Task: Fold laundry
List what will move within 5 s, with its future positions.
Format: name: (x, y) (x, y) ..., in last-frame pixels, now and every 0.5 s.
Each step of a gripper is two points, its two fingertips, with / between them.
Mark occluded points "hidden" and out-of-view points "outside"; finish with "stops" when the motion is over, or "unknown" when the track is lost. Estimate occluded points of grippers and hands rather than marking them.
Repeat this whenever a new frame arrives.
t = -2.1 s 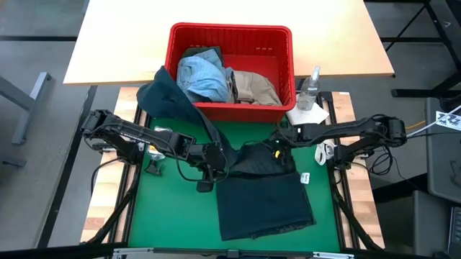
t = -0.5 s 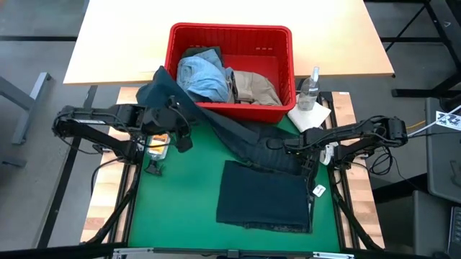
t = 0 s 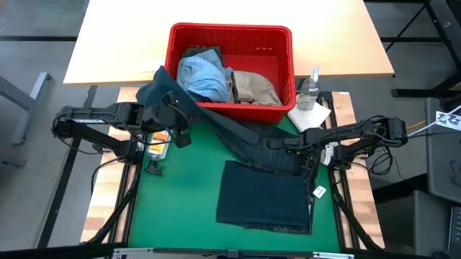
dark blue jeans: (242, 159) (242, 159) (242, 159) (242, 159) (242, 159) (242, 159) (242, 159) (243, 160) (245, 165) (247, 169) (247, 171)
left gripper: (191, 127)/(184, 116) (191, 119)/(182, 109) (184, 98)/(175, 90) (174, 83)/(166, 76) (169, 79)/(165, 70) (167, 79)/(168, 70) (166, 76)/(167, 73) (158, 79)/(160, 76) (152, 100)/(154, 97) (151, 121)/(152, 118) (152, 128)/(153, 125)
right gripper: (300, 165)/(300, 162) (300, 165)/(300, 162) (300, 165)/(300, 162) (300, 165)/(300, 162) (300, 165)/(300, 162) (300, 165)/(300, 162) (300, 165)/(300, 162) (300, 165)/(300, 161) (300, 165)/(300, 159) (297, 162)/(297, 154) (282, 162)/(282, 154)

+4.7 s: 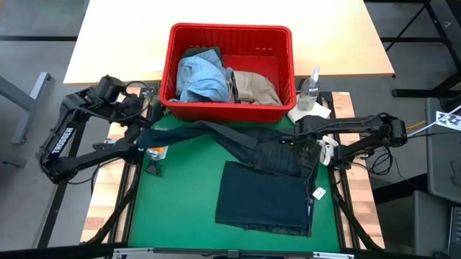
dark blue jeans: (247, 170) (248, 171) (253, 173) (258, 175) stops
left gripper: (150, 124)/(151, 121) (153, 131)/(155, 128) (153, 131)/(155, 128) (153, 131)/(155, 128) (152, 132)/(157, 126) (149, 129)/(158, 119) (147, 128)/(156, 117) (148, 125)/(157, 114) (154, 119)/(161, 108) (157, 120)/(164, 110) (159, 123)/(166, 114)
right gripper: (295, 159)/(295, 150) (274, 165)/(274, 156) (281, 165)/(281, 158) (288, 165)/(288, 161) stops

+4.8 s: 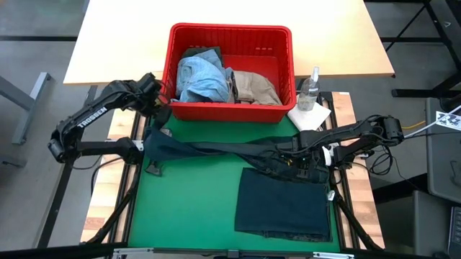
left gripper: (158, 121)/(166, 111) (161, 126)/(166, 120) (161, 127)/(163, 124) (153, 116)/(154, 112) (151, 112)/(151, 108) (154, 113)/(154, 110) (156, 115)/(156, 112) (156, 115)/(156, 112) (156, 115)/(156, 112) (156, 115)/(156, 112) (166, 114)/(167, 111)
right gripper: (290, 165)/(290, 161) (290, 165)/(290, 161) (290, 165)/(290, 161) (287, 164)/(287, 157) (272, 157)/(271, 146) (257, 157)/(255, 145) (252, 154)/(251, 142) (262, 150)/(262, 141) (268, 148)/(268, 144) (272, 145)/(272, 141) (269, 143)/(270, 134)

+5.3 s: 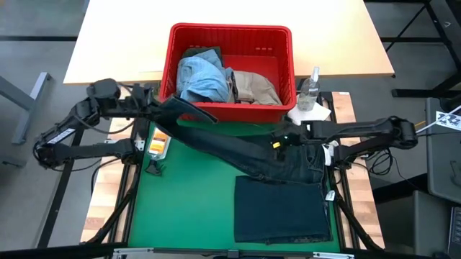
dark blue jeans: (259, 170) (265, 173) (268, 176) (271, 178) (273, 180) stops
left gripper: (174, 114)/(174, 110) (193, 117)/(194, 114) (206, 124)/(207, 121) (219, 135)/(220, 131) (225, 145)/(225, 141) (228, 152)/(229, 148) stops
right gripper: (266, 142)/(268, 130) (251, 138)/(254, 124) (246, 137)/(249, 124) (240, 138)/(242, 128) (239, 142)/(239, 132) (236, 150)/(236, 138) (236, 153)/(235, 141) (236, 155)/(234, 144) (236, 154)/(235, 142) (235, 150)/(234, 138) (234, 155)/(232, 144)

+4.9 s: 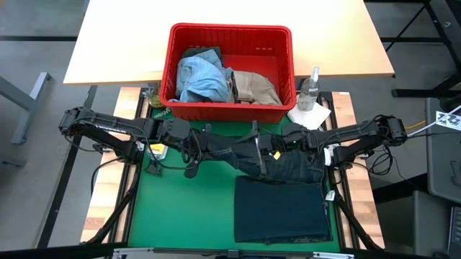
left gripper: (228, 153)/(229, 150) (228, 153)/(229, 150) (228, 153)/(229, 150) (226, 155)/(228, 145) (205, 145)/(206, 131) (182, 154)/(184, 145) (177, 161)/(180, 149) (183, 159)/(182, 146) (189, 152)/(183, 141) (190, 149)/(183, 140) (190, 148)/(183, 139)
right gripper: (235, 155)/(233, 143) (233, 155)/(231, 146) (231, 154)/(230, 149) (228, 149)/(228, 145) (220, 136)/(220, 132) (218, 125)/(219, 122) stops

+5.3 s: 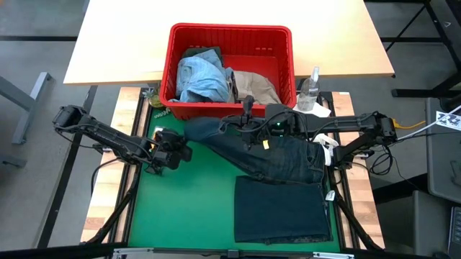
left gripper: (189, 147)/(183, 138) (190, 147)/(184, 138) (191, 144)/(185, 135) (190, 145)/(185, 135) (186, 152)/(183, 139) (185, 153)/(184, 140) (189, 150)/(186, 138) (192, 147)/(188, 135) (194, 146)/(190, 136) (194, 145)/(192, 138) (194, 143)/(193, 140)
right gripper: (219, 125)/(220, 122) (221, 126)/(221, 122) (221, 125)/(222, 122) (227, 131)/(227, 128) (239, 145)/(238, 142) (247, 155)/(245, 152) (250, 161)/(248, 157) (252, 166)/(251, 163) (254, 168)/(252, 164) (254, 168)/(251, 161) (243, 163)/(240, 153)

